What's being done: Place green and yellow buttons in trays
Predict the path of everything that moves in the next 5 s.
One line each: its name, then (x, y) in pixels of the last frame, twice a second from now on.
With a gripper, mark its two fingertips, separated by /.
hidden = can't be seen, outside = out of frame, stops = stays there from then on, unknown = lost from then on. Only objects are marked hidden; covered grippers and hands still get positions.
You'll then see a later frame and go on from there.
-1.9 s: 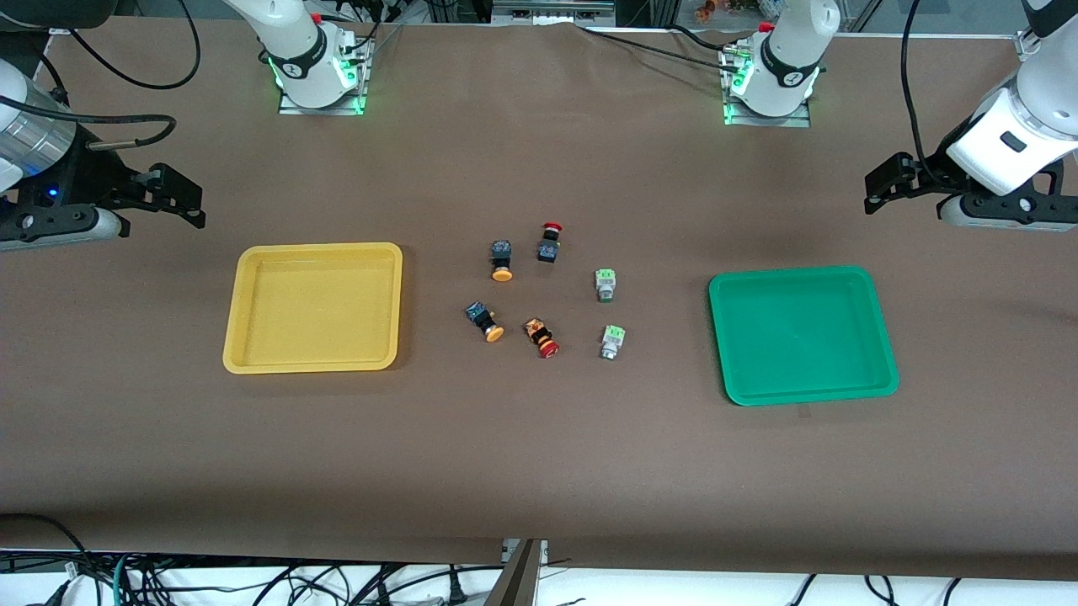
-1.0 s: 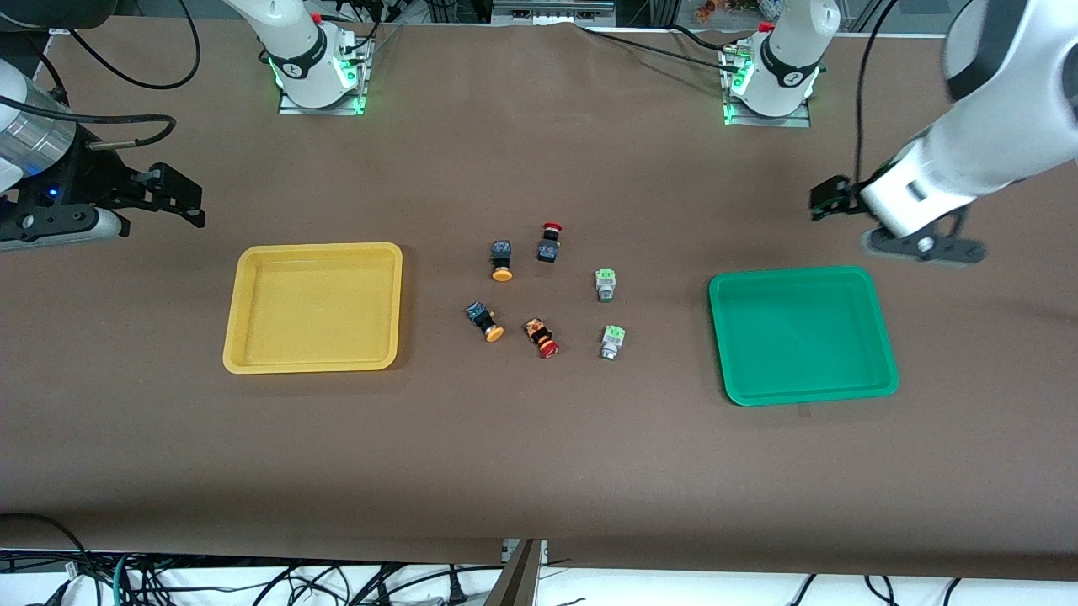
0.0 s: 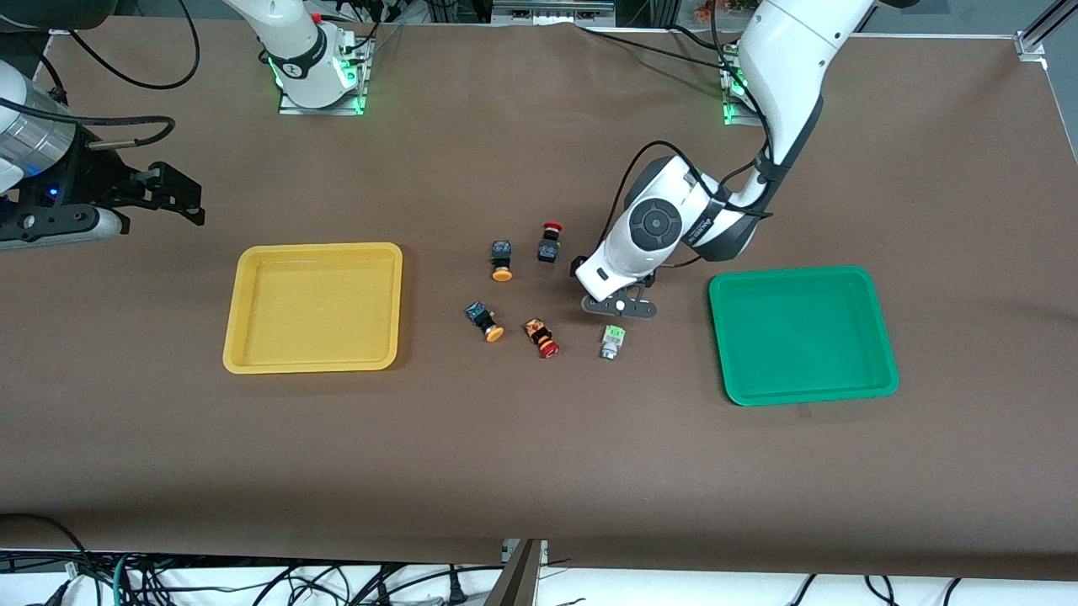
robot's left gripper: (584, 276)/(627, 282) (595, 278)/(623, 282) (627, 282)/(646, 285) (738, 323)/(758, 331) (769, 336)/(787, 345) (756, 333)/(797, 355) (661, 323)/(705, 346) (587, 330)/(628, 347) (597, 339)/(621, 347) (686, 350)/(704, 360) (829, 351)/(847, 365)
robot's right gripper: (132, 228)/(200, 221) (132, 228)/(201, 220) (133, 228)/(201, 220) (135, 228)/(204, 220) (153, 228)/(221, 218) (178, 242)/(243, 230) (209, 248)/(271, 234) (222, 248)/(284, 233) (272, 272)/(328, 255) (402, 322)/(449, 306) (459, 333)/(500, 318)

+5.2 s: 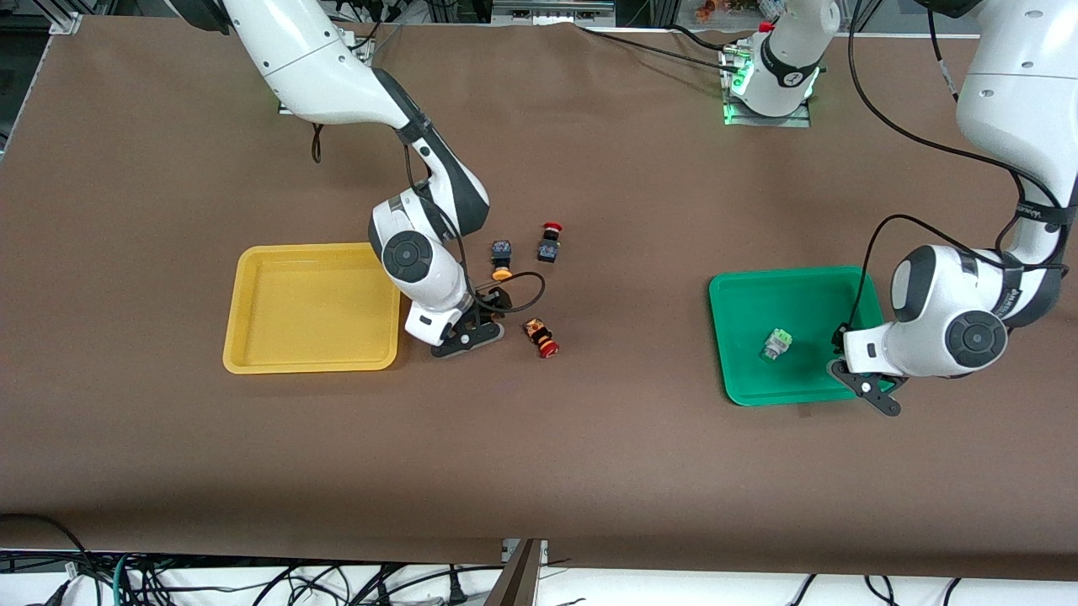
yellow button with black body: (483, 322) (482, 327) (483, 327) hidden hidden (327, 320) stops
yellow button with black body: (500, 261) (500, 261) (500, 261) (500, 261) (500, 261) (500, 261) (500, 261) (500, 261) (500, 261) (492, 264) (432, 279)
robot's left gripper: (838, 349)/(855, 362) (824, 335)/(862, 366) (830, 273)/(890, 300) (909, 240)/(977, 250) (888, 221)/(954, 233) (887, 220)/(953, 231) (886, 218)/(952, 229) (896, 223)/(965, 232) stops
robot's right gripper: (459, 329)/(500, 314) (461, 323)/(492, 312) (464, 316)/(483, 310) (340, 326)/(361, 319) (308, 311)/(331, 303) (352, 290)/(385, 285) (463, 243)/(495, 248) (493, 234)/(523, 241) (488, 243)/(518, 249) (492, 248)/(510, 251) (430, 264)/(450, 265)

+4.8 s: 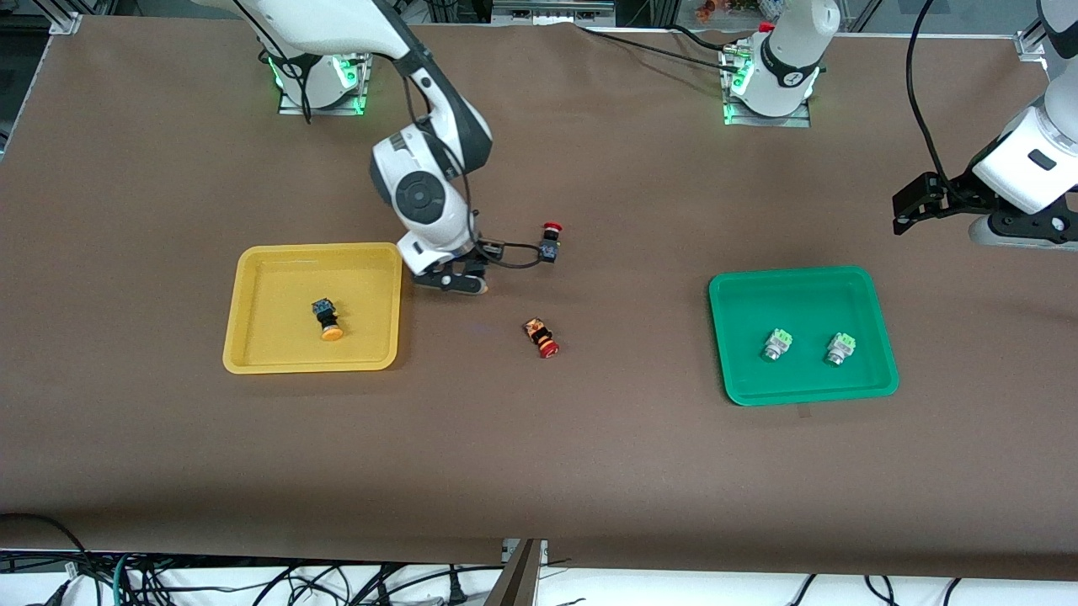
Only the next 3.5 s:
yellow button with black body: (473, 271) (368, 292) stops
robot's right gripper: (470, 257)/(488, 260) (359, 276)/(379, 275) (350, 278)/(373, 278) (334, 290)/(379, 289) (281, 261)/(337, 255) (233, 214)/(291, 206) (201, 215)/(261, 208) (178, 219)/(239, 213)

